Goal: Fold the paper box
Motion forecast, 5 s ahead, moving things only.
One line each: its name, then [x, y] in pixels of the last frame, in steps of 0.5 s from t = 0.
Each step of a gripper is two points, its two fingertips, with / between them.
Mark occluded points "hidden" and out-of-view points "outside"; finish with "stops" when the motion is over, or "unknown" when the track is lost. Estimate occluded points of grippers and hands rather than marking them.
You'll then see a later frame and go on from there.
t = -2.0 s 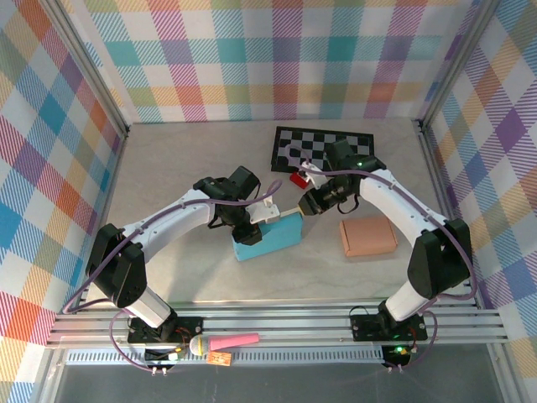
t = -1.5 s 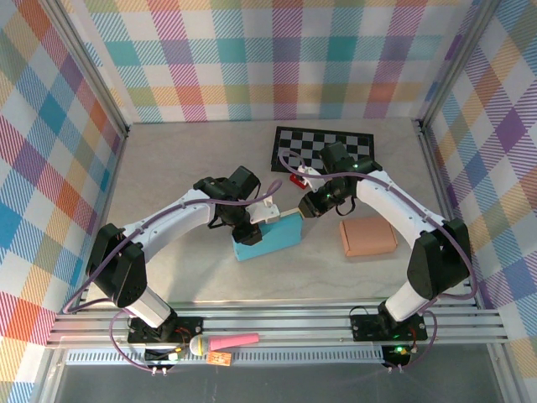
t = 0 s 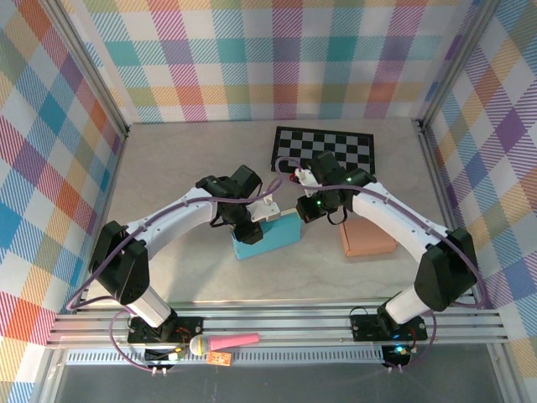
blue paper box: [267, 234] [258, 232] stops
robot's left gripper: [254, 230]/[257, 238] [252, 218]/[261, 232] [255, 219]/[263, 229] [255, 211]/[266, 223] [227, 197]/[239, 201] [203, 228]/[214, 228] [209, 230]/[217, 230] [213, 228]/[219, 229] [218, 227]/[218, 227] stops
robot's right gripper: [300, 214]/[300, 213] [294, 218]/[295, 218] stops

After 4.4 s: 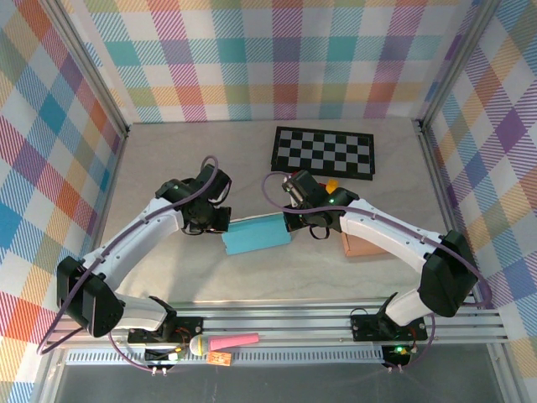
robot's left gripper: [219, 227]/[219, 227] [220, 226]/[220, 226] [220, 227]/[220, 227] [219, 226]/[219, 226] [219, 227]/[219, 227] [219, 229]/[219, 229] [220, 229]/[220, 229] [221, 229]/[221, 229] [222, 230]/[222, 230] [216, 234]/[228, 232] [208, 235]/[220, 226]
robot's right gripper: [290, 217]/[290, 217] [291, 217]/[291, 216] [290, 216]/[291, 216] [289, 218]/[289, 217] [288, 218]/[289, 217] [288, 218]/[289, 217] [287, 225]/[298, 223] [289, 214]/[303, 230] [285, 211]/[290, 227] stops

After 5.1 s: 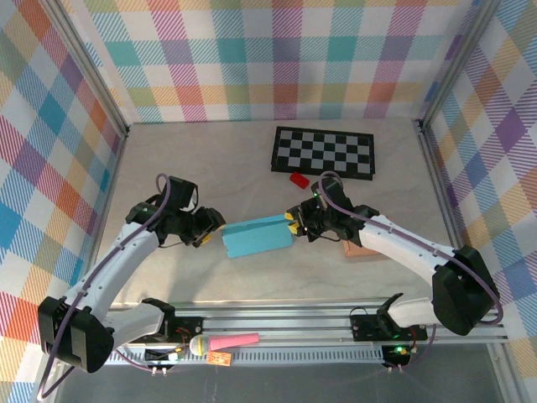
robot's left gripper: [211, 235]/[222, 225] [216, 235]/[223, 228] [221, 238]/[224, 234] [223, 236]/[224, 235] [227, 245]/[228, 245] [231, 262]/[235, 261] [225, 252]/[239, 247] [175, 211]/[206, 198] [149, 231]/[181, 223] [160, 210]/[189, 204] [166, 204]/[193, 199]
robot's right gripper: [287, 218]/[289, 225] [287, 219]/[289, 226] [288, 223]/[291, 231] [288, 221]/[296, 237] [285, 215]/[295, 237] [286, 224]/[295, 243] [297, 222]/[311, 238] [362, 192]/[394, 203] [367, 223]/[397, 227] [357, 198]/[385, 199] [357, 195]/[384, 196]

